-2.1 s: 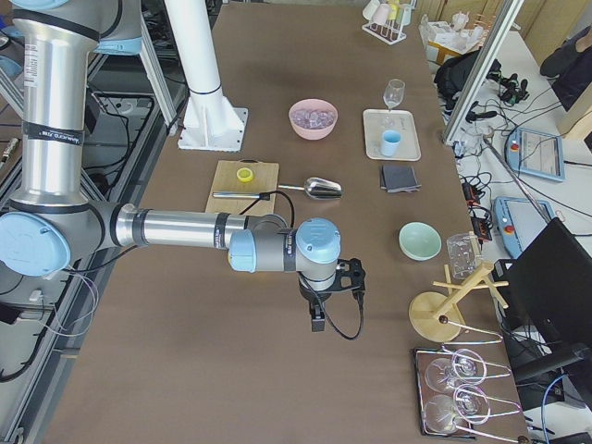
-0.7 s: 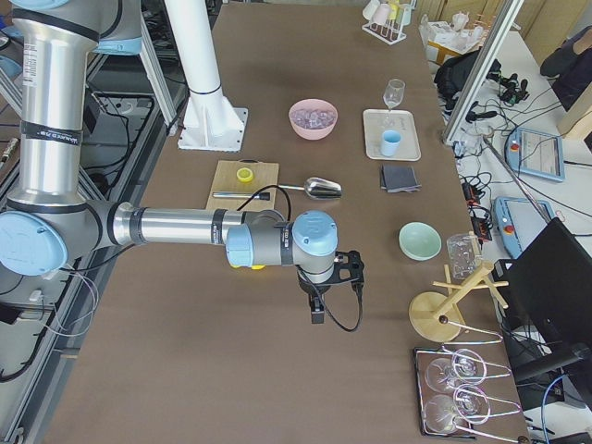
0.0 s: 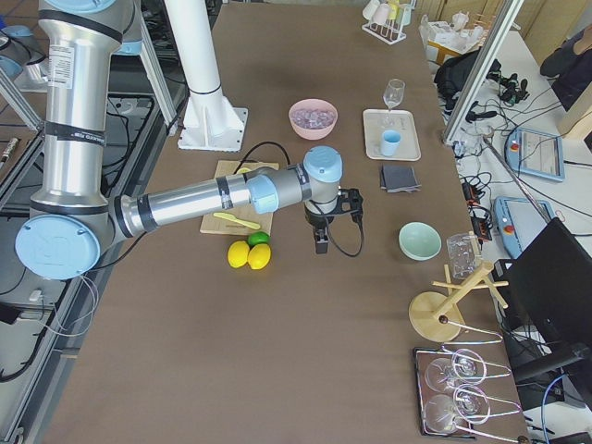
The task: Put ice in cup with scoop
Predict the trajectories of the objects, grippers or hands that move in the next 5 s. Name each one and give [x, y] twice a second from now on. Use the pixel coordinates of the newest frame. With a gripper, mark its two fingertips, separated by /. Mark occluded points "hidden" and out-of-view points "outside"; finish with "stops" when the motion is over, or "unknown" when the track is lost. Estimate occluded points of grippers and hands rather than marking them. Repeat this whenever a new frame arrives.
robot's left gripper: outside outside/[324, 3] [333, 6]/[327, 12] [333, 26]/[322, 30] [335, 40]/[321, 44] [331, 52]/[315, 55] [328, 61]/[311, 63] [321, 76]/[303, 76] [315, 82]/[296, 82] [312, 87]/[293, 86] [308, 91]/[290, 91]
robot's right gripper: [316, 229]/[320, 256] [320, 192]/[322, 216] [314, 188]/[313, 209] [305, 169]/[306, 189] [296, 160]/[297, 179] [289, 160]/[289, 178] [284, 170]/[285, 188] [283, 177]/[283, 194] [286, 179]/[284, 194] [285, 182]/[284, 195] [285, 184]/[284, 195]

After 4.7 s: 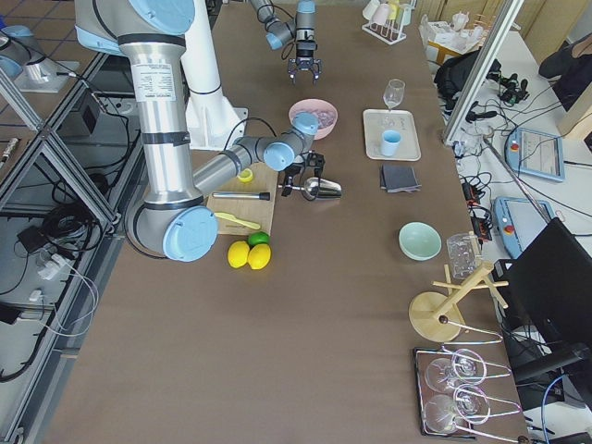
metal scoop: [317, 189] [317, 186] [316, 183] [316, 180] [325, 173] [333, 165] [320, 145] [306, 124] [294, 108] stops
robot's left gripper: [311, 89]/[292, 89] [308, 92]/[290, 92] [305, 96]/[287, 96] [306, 98]/[287, 98] [307, 98]/[288, 99] [311, 100]/[293, 102] stops
robot's right gripper: [285, 182]/[283, 195] [284, 186]/[284, 194] [284, 187]/[284, 191] [282, 179]/[282, 184] [296, 180]/[298, 185] [304, 181]/[308, 185] [299, 158]/[303, 162] [280, 133]/[284, 137] [274, 106]/[278, 109] stops

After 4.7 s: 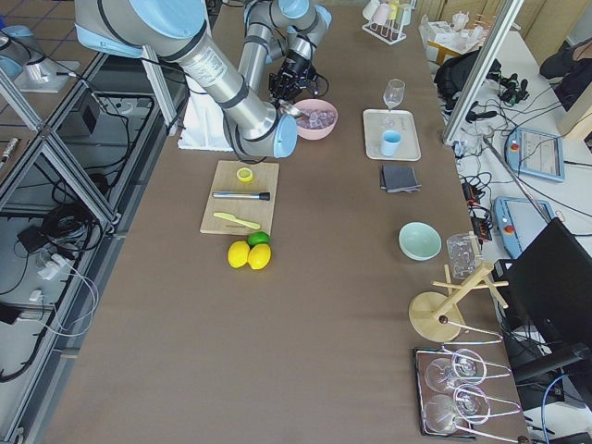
metal scoop: [289, 108] [292, 109] [296, 111] [299, 113] [302, 115] [304, 118] stops
robot's right gripper: [270, 107]/[274, 109] [274, 106]/[278, 108] [279, 105]/[283, 107] [281, 108]/[285, 109] [284, 112]/[288, 114] [287, 115]/[291, 117] [287, 117]/[291, 119] [289, 123]/[293, 125] [289, 131]/[294, 133] stops

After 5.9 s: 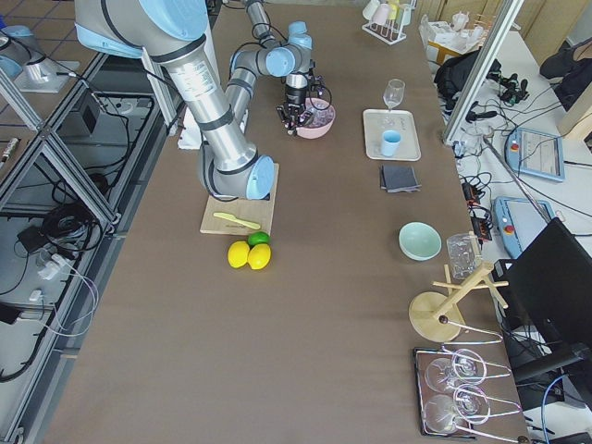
metal scoop: [306, 118] [306, 117] [307, 117] [316, 117] [326, 117] [331, 123] [336, 130] [341, 133] [346, 129] [361, 123] [373, 119]
robot's left gripper: [317, 104]/[299, 107] [317, 104]/[299, 107] [317, 104]/[299, 107] [317, 103]/[299, 107] [321, 98]/[303, 102] [329, 84]/[310, 89] [333, 69]/[315, 74] [338, 52]/[322, 59] [338, 34]/[325, 41] [338, 13]/[329, 22] [331, 3]/[325, 12]
robot's right gripper: [289, 134]/[294, 135] [287, 132]/[292, 133] [284, 131]/[289, 133] [291, 129]/[295, 131] [302, 134]/[305, 137] [309, 136]/[310, 140] [310, 137]/[310, 141] [306, 138]/[307, 142] [312, 127]/[313, 131] [331, 116]/[331, 120] [340, 109]/[340, 113]

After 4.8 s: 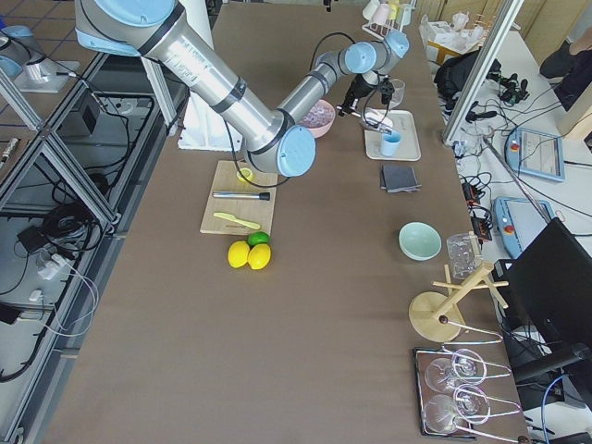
metal scoop: [372, 119] [374, 119] [376, 117] [376, 114] [376, 112] [360, 127] [344, 142] [327, 163] [323, 174] [322, 182] [322, 190]
robot's left gripper: [334, 5]/[327, 15] outside/[323, 7] outside/[320, 3] outside/[318, 3] outside stops
robot's right gripper: [339, 111]/[339, 115] [340, 105]/[339, 109] [344, 102]/[343, 106] [345, 97]/[344, 101] [344, 98]/[343, 102] [331, 110]/[331, 114] [307, 138]/[307, 142] [290, 164]/[290, 168] [285, 181]/[285, 185] [286, 188]/[286, 192] [288, 190]/[288, 194]

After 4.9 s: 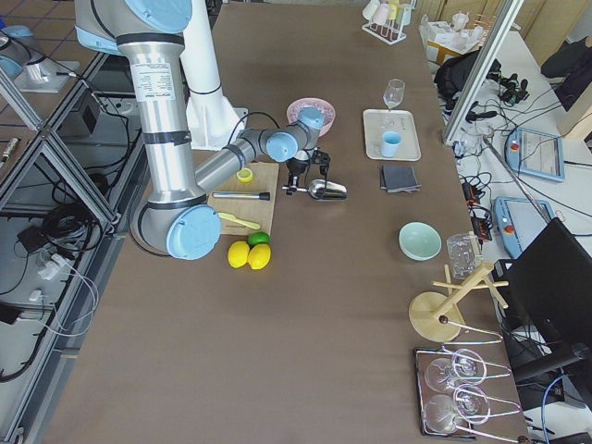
robot's right gripper: [288, 189]/[288, 193] [290, 191]/[289, 195] [292, 193]/[292, 197] [293, 185]/[293, 199] [294, 182]/[293, 199] [294, 174]/[293, 192] [297, 174]/[298, 193] [299, 200]/[301, 219] [304, 234]/[307, 257] [299, 274]/[303, 304] [294, 293]/[296, 327]

